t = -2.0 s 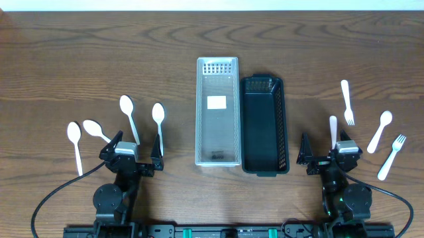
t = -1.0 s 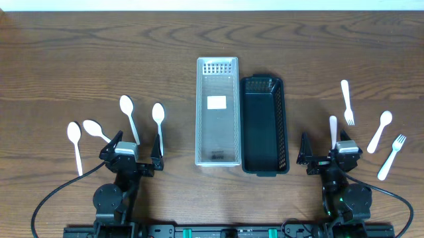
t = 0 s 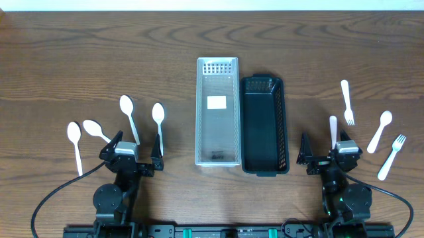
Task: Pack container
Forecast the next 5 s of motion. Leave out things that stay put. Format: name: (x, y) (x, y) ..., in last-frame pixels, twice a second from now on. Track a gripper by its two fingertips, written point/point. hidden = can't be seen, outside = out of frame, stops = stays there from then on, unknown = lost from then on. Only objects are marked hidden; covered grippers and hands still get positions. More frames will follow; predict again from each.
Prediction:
robot's left gripper: (127, 129)/(161, 138) (127, 129)/(161, 138) (127, 130)/(162, 138) (122, 116)/(157, 123) (123, 119)/(157, 124) stops
robot's right gripper: (304, 133)/(339, 131) (304, 133)/(339, 131) (309, 135)/(343, 137) (331, 147)/(371, 156) (333, 140)/(373, 150) (324, 137)/(358, 144) (318, 149)/(349, 157) (317, 150)/(346, 159) (326, 149)/(338, 153) (329, 150)/(335, 152) (330, 149)/(336, 151)

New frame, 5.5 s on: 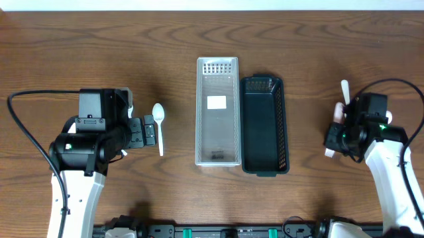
white plastic fork: (335, 130) (295, 123) (267, 120) (261, 122) (257, 124) stops
white plastic fork: (347, 103) (347, 103) (347, 103) (347, 103) hidden (347, 103) (347, 103) (347, 103) (348, 103) (345, 102) (306, 82)
robot's right gripper: (327, 137)/(332, 139) (278, 121)/(284, 121) (266, 129)/(271, 129) (259, 127)/(275, 126) (312, 69)/(341, 75) (348, 84)/(382, 91) (333, 95)/(363, 99) (332, 100)/(356, 104) (343, 104)/(351, 106) (344, 108)/(346, 108) (304, 74)/(306, 74)

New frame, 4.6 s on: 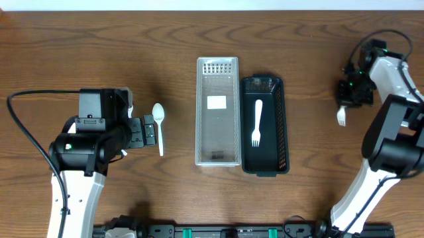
white plastic fork: (344, 102) (293, 75) (271, 112) (271, 130) stops
white spoon with wide handle: hidden hidden (380, 132) (380, 132) (380, 132) (380, 132) (380, 132) (380, 132) (377, 131) (368, 122) (315, 94)
robot's right gripper: (339, 103)/(341, 103) (286, 81)/(288, 81) (259, 126)/(263, 126) (266, 94)/(279, 96) (378, 73)/(401, 88) (386, 105)/(407, 121) (375, 112)/(396, 126) (372, 111)/(393, 123) (378, 115)/(386, 120) (370, 111)/(378, 115) (303, 73)/(313, 74)

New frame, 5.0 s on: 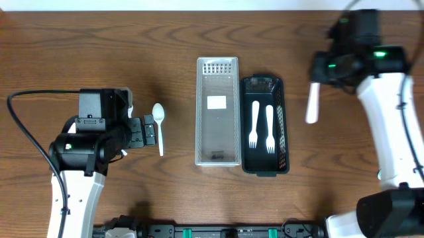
white spoon with wide handle: (315, 94) (264, 130) (262, 140) stops
pale mint plastic fork: (392, 157) (392, 157) (392, 157) (392, 157) (392, 157) (392, 157) (390, 156) (368, 136) (318, 89) (273, 107) (255, 119)
robot's right gripper: (303, 73)/(313, 74) (256, 112)/(265, 113) (259, 102)/(276, 103) (393, 85)/(417, 104) (398, 137)/(419, 161) (383, 145)/(403, 166) (388, 151)/(397, 159) (377, 147)/(379, 148) (323, 75)/(325, 76) (259, 106)/(261, 106) (249, 104)/(264, 102)

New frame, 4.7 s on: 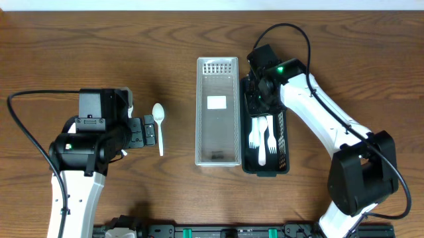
white spoon with thin handle: (159, 127) (159, 127) (159, 127) (159, 127) (159, 127) (157, 129) (174, 115) (210, 101) (222, 119) stops
robot's left gripper: (123, 120)/(157, 125) (123, 122)/(157, 127) (128, 112)/(160, 115) (144, 112)/(171, 115) (147, 123)/(173, 125) (159, 128)/(160, 128) (165, 117)/(165, 117) (227, 97)/(227, 97) (214, 106)/(231, 115) (124, 79)/(155, 80) (120, 115)/(146, 112)
robot's right gripper: (251, 112)/(262, 111) (263, 71)/(287, 70) (327, 78)/(362, 87) (320, 95)/(353, 102) stops

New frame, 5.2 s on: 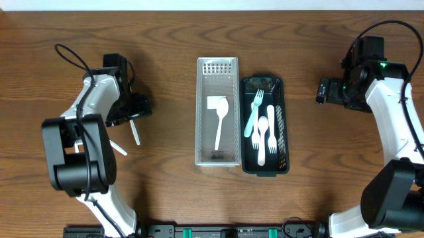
white spoon with thin handle: (130, 118) (132, 117) (133, 117) (154, 115) (204, 108) (221, 112) (211, 124) stops
robot's left gripper: (123, 119)/(148, 116) (132, 119)/(144, 117) (137, 121)/(140, 121) (143, 120)/(144, 120) (216, 92)/(217, 93) (225, 112)/(228, 113) (184, 89)/(205, 97) (66, 109)/(100, 93) (92, 144)/(117, 125) (99, 146)/(123, 128) (106, 138)/(115, 132)

